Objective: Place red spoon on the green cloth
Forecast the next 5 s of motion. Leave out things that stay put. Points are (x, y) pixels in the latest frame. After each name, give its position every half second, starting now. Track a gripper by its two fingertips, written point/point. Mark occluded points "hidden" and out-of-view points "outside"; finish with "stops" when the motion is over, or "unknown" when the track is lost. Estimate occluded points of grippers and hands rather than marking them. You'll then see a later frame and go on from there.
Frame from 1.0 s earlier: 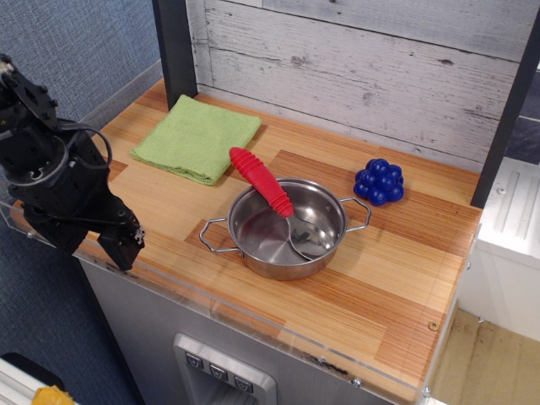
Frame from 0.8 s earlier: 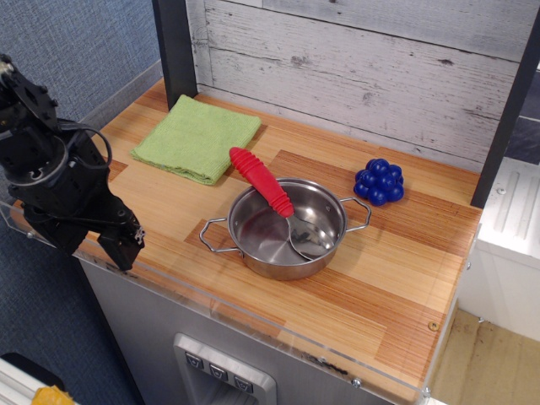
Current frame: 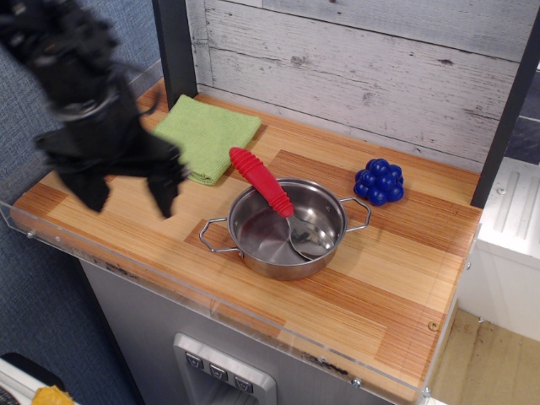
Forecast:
red-handled metal spoon: (279, 202) (279, 202) (279, 202) (279, 202) (279, 202) (280, 202) (283, 201) (271, 168) (247, 131) (212, 125) (182, 124)
black robot gripper: (97, 210)/(167, 216) (172, 176)/(240, 160) (216, 171)/(275, 144) (222, 182)/(279, 157) (229, 193)/(283, 170) (234, 194)/(276, 177) (242, 187)/(275, 175) (228, 160)/(258, 143) (200, 131)/(225, 108) (168, 140)/(183, 114) (146, 151)/(151, 126)

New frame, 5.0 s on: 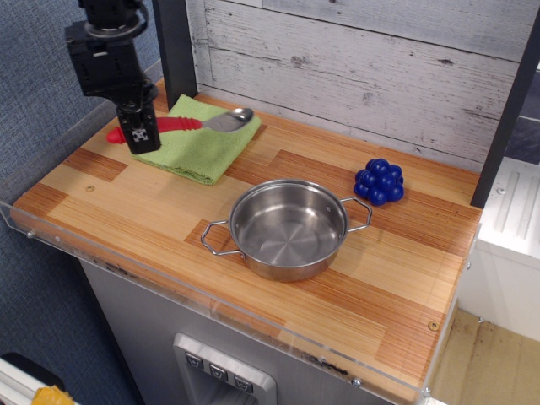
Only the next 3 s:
red-handled metal spoon: (182, 124) (181, 122) (185, 136) (185, 143) stops
black robot gripper: (146, 151)/(151, 126) (150, 146)/(154, 119) (156, 146)/(159, 111) (150, 144)/(156, 98) (147, 121)/(166, 79) (171, 115)/(215, 77) (228, 138)/(297, 117)

